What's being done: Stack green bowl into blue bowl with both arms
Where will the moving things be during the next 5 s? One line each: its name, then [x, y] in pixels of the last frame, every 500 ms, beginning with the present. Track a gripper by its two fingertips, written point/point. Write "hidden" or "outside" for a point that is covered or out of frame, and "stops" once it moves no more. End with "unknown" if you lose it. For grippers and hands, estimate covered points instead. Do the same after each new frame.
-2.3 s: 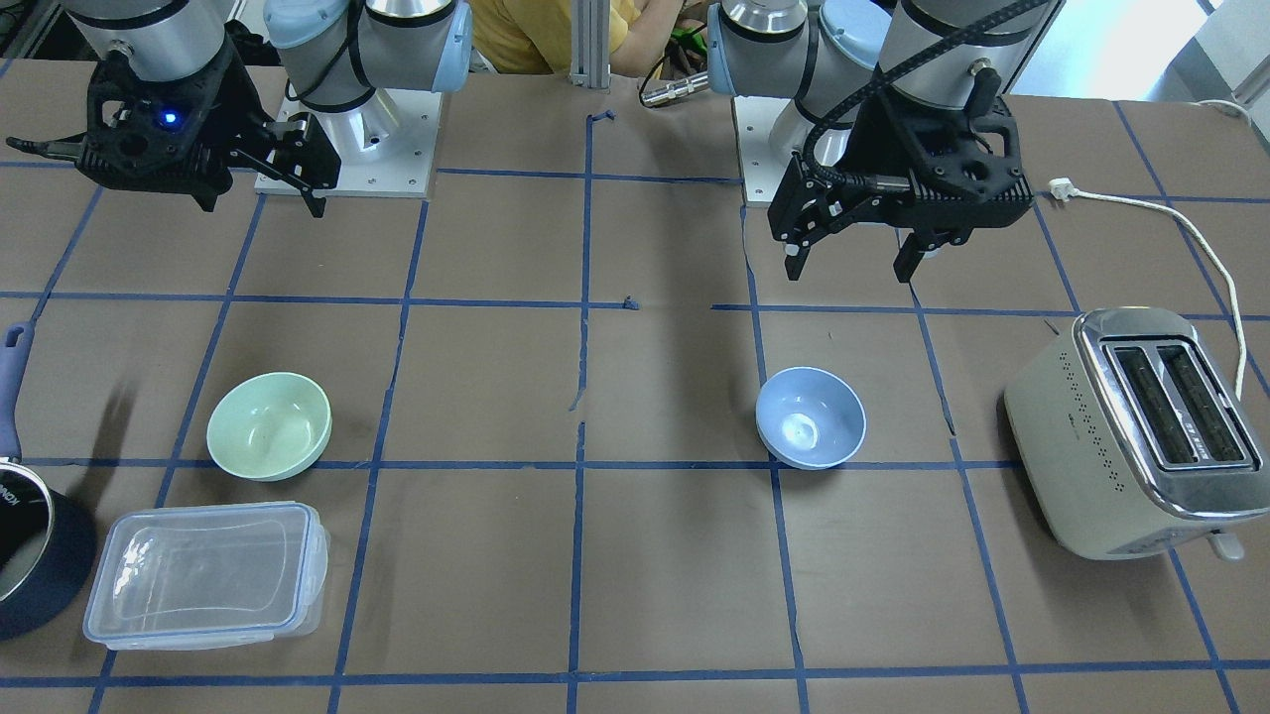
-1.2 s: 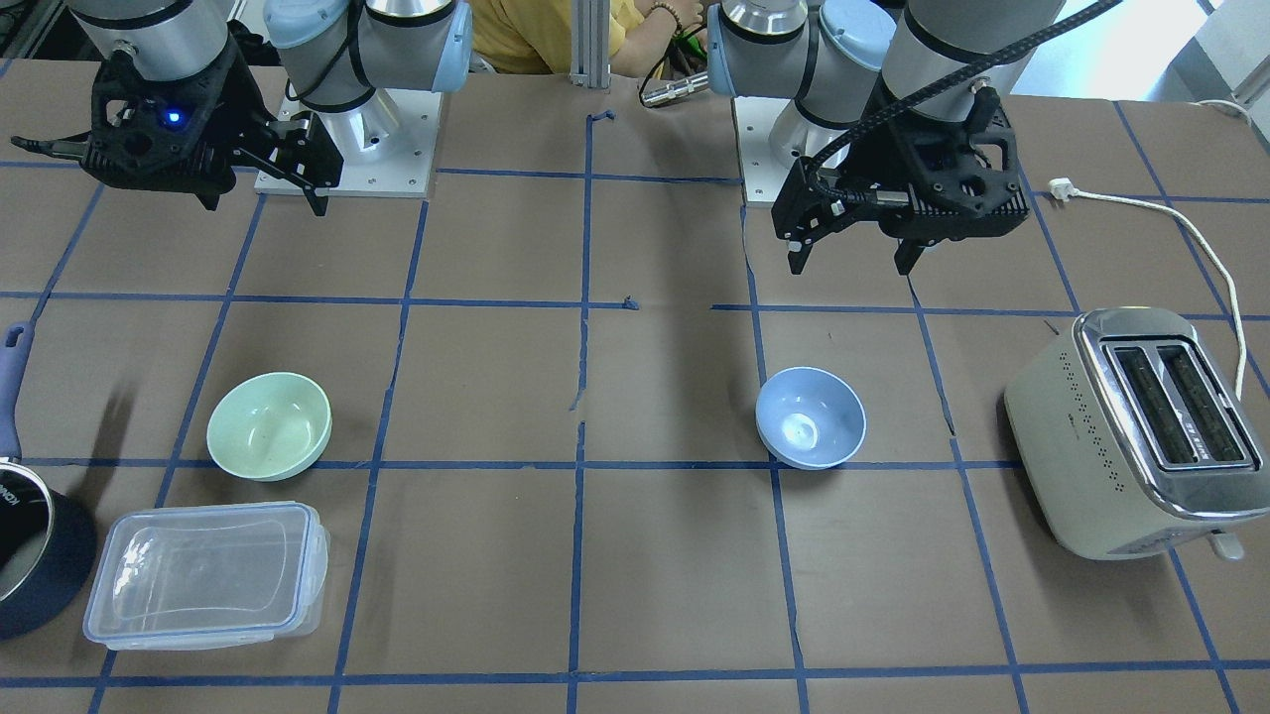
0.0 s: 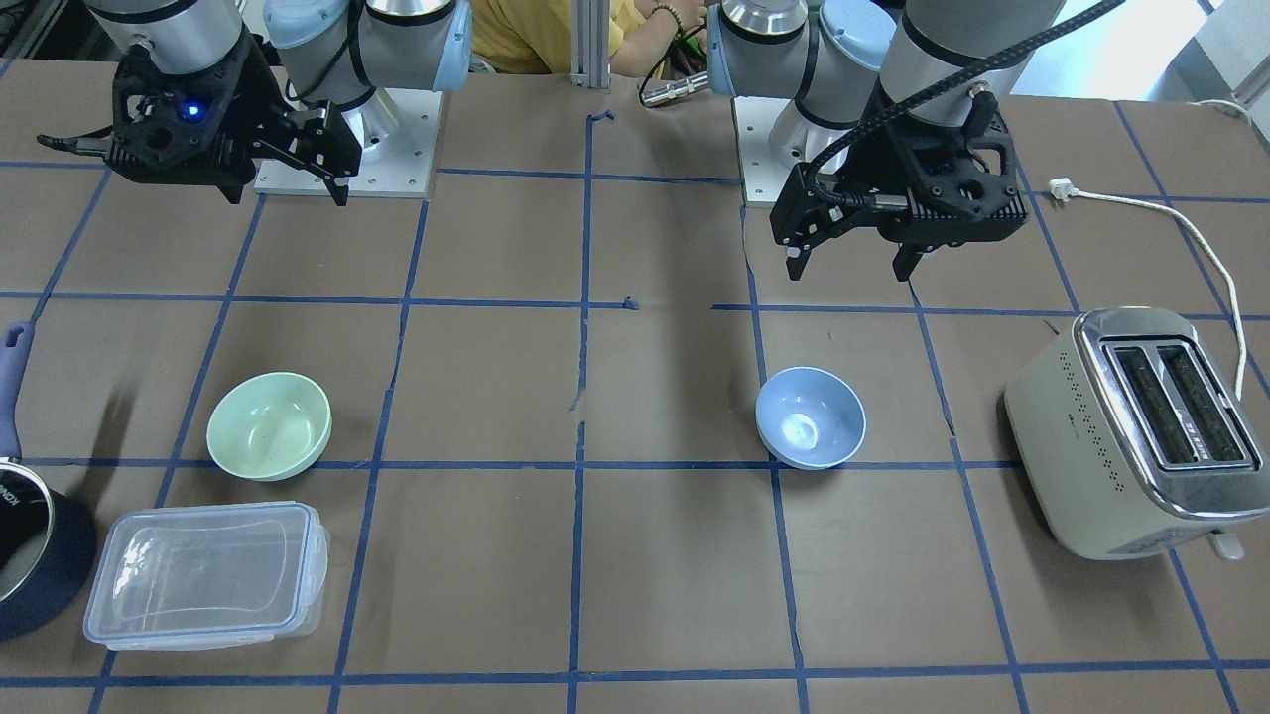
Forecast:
blue bowl: [810, 416] [810, 416] [810, 416] [810, 416] [810, 416] [810, 416] [805, 417] [796, 419] [753, 418] [674, 414] [594, 410]
robot's left gripper: [897, 267]/[800, 270] [897, 270]/[802, 273] [898, 275]/[804, 278] [904, 277]/[809, 280] [943, 304]/[853, 303] [921, 373]/[846, 374] [896, 407]/[830, 409] [870, 422]/[833, 422] [817, 415]/[814, 415] [695, 401]/[692, 401] [622, 400]/[619, 400]
robot's right gripper: [341, 200]/[244, 198] [343, 200]/[245, 198] [342, 201]/[245, 199] [341, 202]/[243, 199] [338, 216]/[240, 214] [329, 300]/[233, 296] [316, 399]/[223, 395] [333, 443]/[250, 440] [349, 430]/[272, 426] [348, 428]/[287, 426] [319, 431]/[316, 431]

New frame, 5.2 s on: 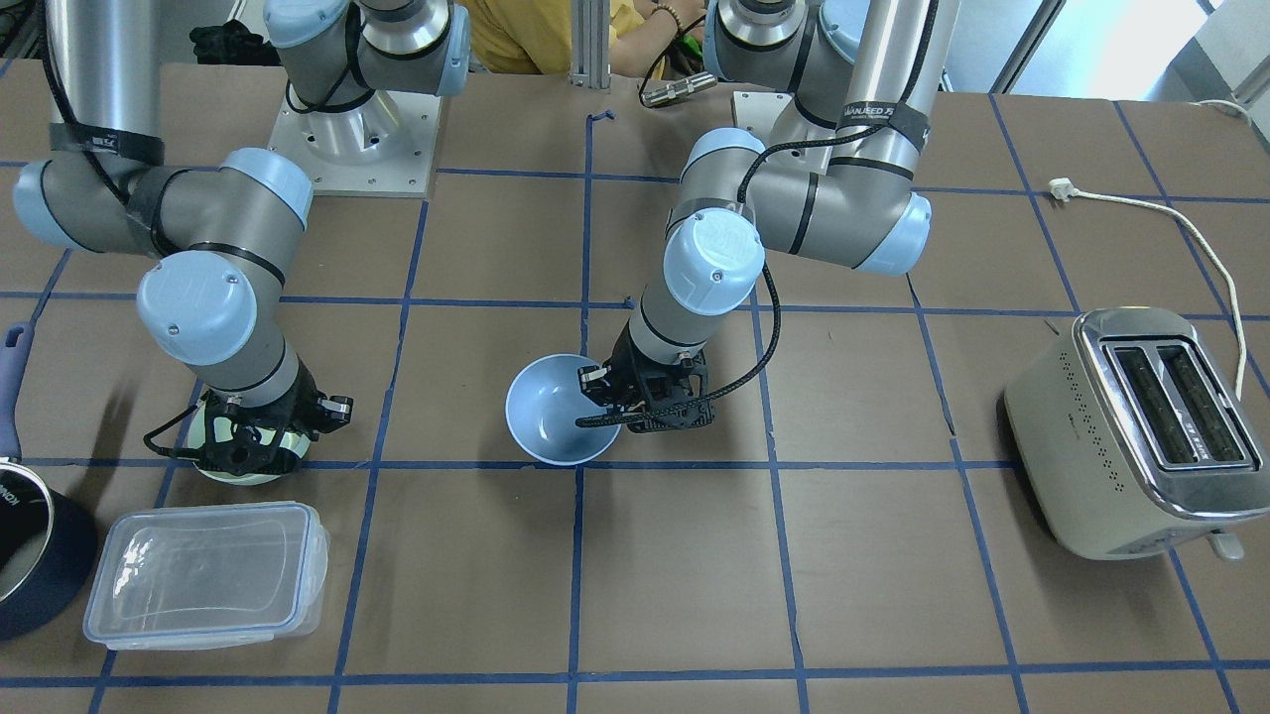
green bowl: [250, 430] [243, 429] [236, 428] [311, 417] [388, 405] [466, 398] [547, 395] [563, 395] [570, 396] stops
robot's left gripper: [618, 401]/[614, 401] [619, 398]/[616, 399] [636, 404]/[612, 406] [702, 379]/[635, 384] [841, 310]/[762, 308] [912, 291]/[826, 289] [913, 302]/[822, 297] stops
robot's right gripper: [314, 433]/[311, 433] [296, 434]/[292, 434] [306, 433]/[303, 433] [366, 431]/[362, 430] [461, 413]/[457, 413] [537, 396]/[534, 395] [610, 404]/[607, 403] [629, 406]/[626, 405] [632, 399]/[629, 398] [643, 415]/[590, 399] [529, 438]/[445, 417]

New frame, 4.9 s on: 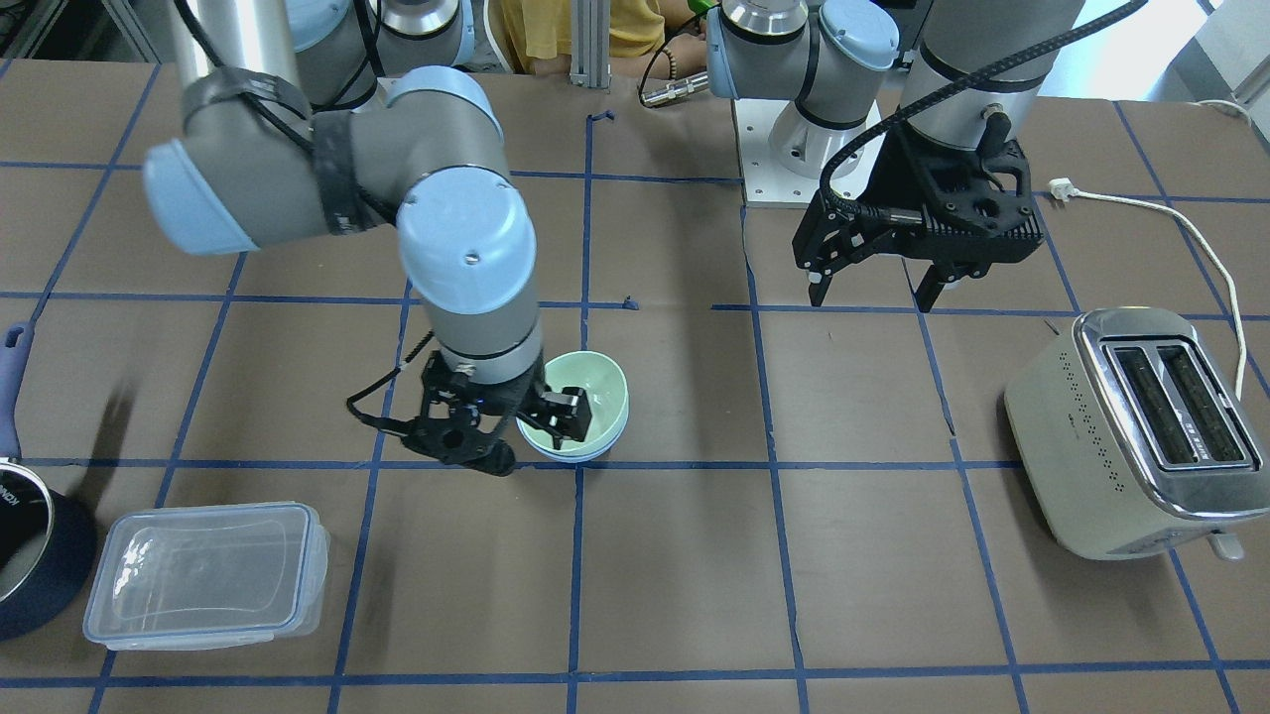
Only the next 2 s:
robot's right gripper: [559, 437]/[477, 415] [430, 386]/[335, 379] [341, 295]/[240, 292] [330, 286]/[230, 282] [330, 285]/[230, 281]

